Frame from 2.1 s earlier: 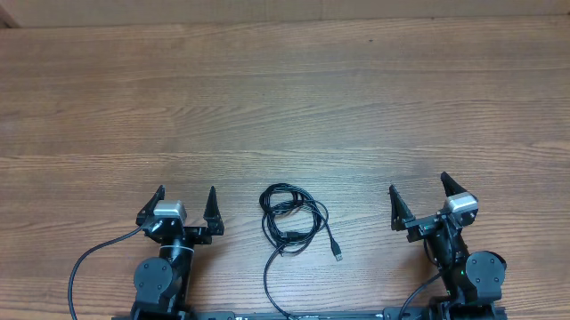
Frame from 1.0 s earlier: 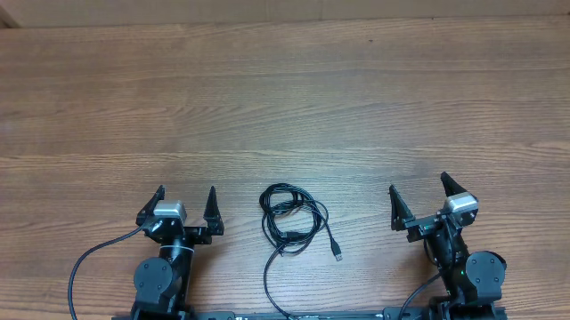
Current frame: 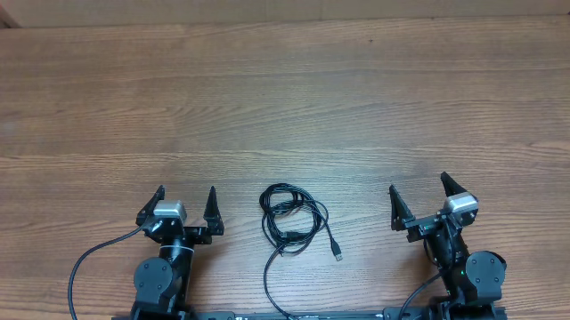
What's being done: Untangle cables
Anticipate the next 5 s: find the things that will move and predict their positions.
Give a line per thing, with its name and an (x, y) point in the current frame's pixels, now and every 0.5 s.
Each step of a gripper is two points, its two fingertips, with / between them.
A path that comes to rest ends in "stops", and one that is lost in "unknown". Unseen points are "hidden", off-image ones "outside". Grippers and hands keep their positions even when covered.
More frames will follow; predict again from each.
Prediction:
robot's left gripper: (166, 188)/(212, 189) (166, 188)/(212, 189) (166, 188)/(212, 189) (166, 190)/(212, 190) (165, 194)/(212, 195) (168, 188)/(214, 189) (173, 183)/(218, 183) (181, 178)/(224, 180) (190, 178)/(232, 183) (198, 174)/(239, 180) (203, 170)/(244, 176)

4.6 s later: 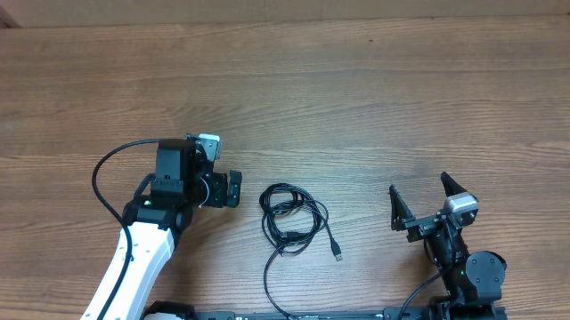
robot's left gripper: (199, 174)/(240, 180) (204, 170)/(244, 176) (204, 171)/(244, 175) (204, 171)/(244, 175) (204, 171)/(244, 175) (206, 172)/(246, 176) (237, 179)/(274, 193) (237, 193)/(276, 200) (240, 212)/(278, 210) (237, 226)/(277, 215) (256, 209)/(294, 193)

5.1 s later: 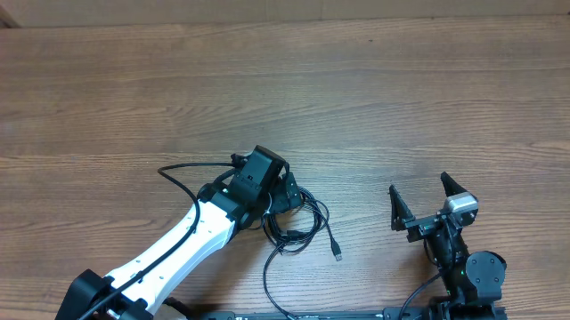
tangled black USB cables: (292, 222) (292, 222) (292, 222) (292, 223) (292, 223) (296, 222) (299, 209) (297, 195) (300, 205) (302, 206) (310, 204)
robot's left gripper: (257, 207)/(295, 192) (251, 236)/(280, 210) (259, 229)/(279, 197) (256, 231)/(271, 207) (260, 226)/(267, 215) (269, 210)/(271, 208) (290, 180)/(290, 180) (304, 167)/(304, 167) (308, 180)/(308, 180) (310, 189)/(310, 189) (319, 178)/(319, 178)
robot's right gripper: (395, 186)/(442, 174) (395, 186)/(442, 174) (395, 186)/(442, 174) (395, 186)/(442, 174) (395, 186)/(442, 174) (395, 186)/(442, 174) (395, 186)/(442, 173) (395, 186)/(442, 174) (395, 186)/(442, 173) (390, 188)/(433, 175) (389, 199)/(429, 186)

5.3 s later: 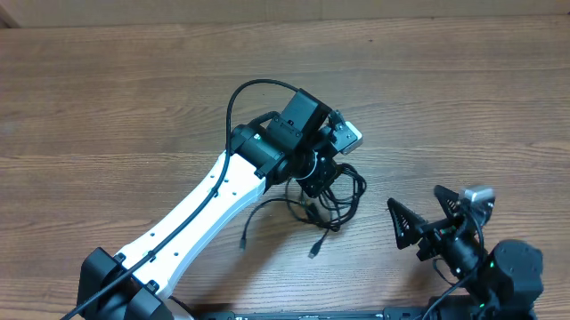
tangled black USB cables: (322, 200) (347, 214) (357, 213) (365, 206) (368, 209) (370, 212) (371, 214) (372, 208) (373, 200) (363, 196) (340, 196)
robot's left gripper: (334, 176)/(334, 176) (357, 191)/(357, 191) (366, 192)/(366, 192) (374, 183)/(374, 183) (377, 185)/(377, 185) (380, 188)/(381, 188) (378, 184)/(378, 184) (361, 166)/(361, 167) (349, 161)/(349, 161) (348, 160)/(348, 160) (337, 154)/(337, 154)
robot's right gripper: (391, 200)/(433, 186) (383, 206)/(414, 189) (389, 205)/(415, 192) (399, 200)/(407, 196) (394, 203)/(412, 194) (400, 198)/(407, 195) (403, 196)/(403, 196) (403, 195)/(403, 195) (410, 186)/(410, 186) (427, 180)/(427, 181) (418, 174)/(454, 182)

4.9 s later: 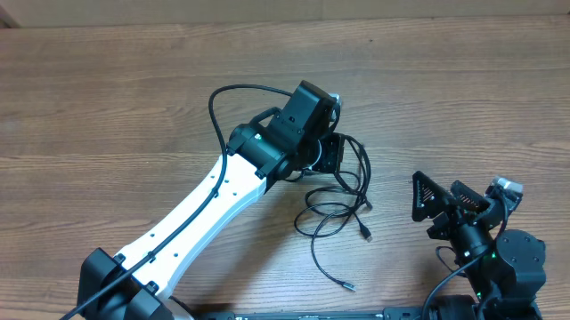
tangled black USB cables: (340, 197) (340, 193) (333, 190) (318, 189) (302, 188) (299, 188) (299, 190) (298, 190) (305, 188) (312, 175) (331, 160)
robot's left gripper: (337, 154)/(337, 154) (353, 152)/(354, 152) (310, 139)/(310, 139) (257, 137)/(257, 137) (240, 152)/(240, 152) (219, 153)/(259, 163) (257, 162)/(293, 180) (270, 174)/(296, 188) (289, 184)/(289, 185) (302, 168)/(302, 168) (318, 141)/(318, 141)

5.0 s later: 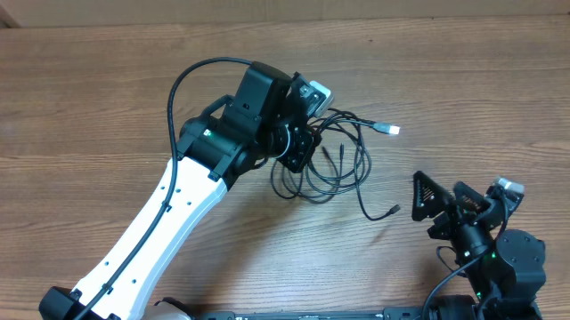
tangled black USB cables: (331, 160) (352, 164) (374, 170) (376, 169) (382, 172) (387, 180) stops
robot's left gripper: (318, 141)/(318, 141) (341, 147)/(342, 147) (369, 153)/(369, 153) (371, 151)/(371, 151) (385, 156)/(385, 156) (382, 154)/(392, 167) (361, 153)/(374, 166) (360, 153)/(363, 156) (359, 159)/(365, 164) (367, 162)/(374, 169) (367, 159)/(371, 162)
robot's right gripper: (418, 174)/(455, 183) (400, 181)/(437, 177) (398, 183)/(427, 177) (410, 180)/(416, 179) (400, 183)/(420, 176) (409, 180)/(409, 180) stops

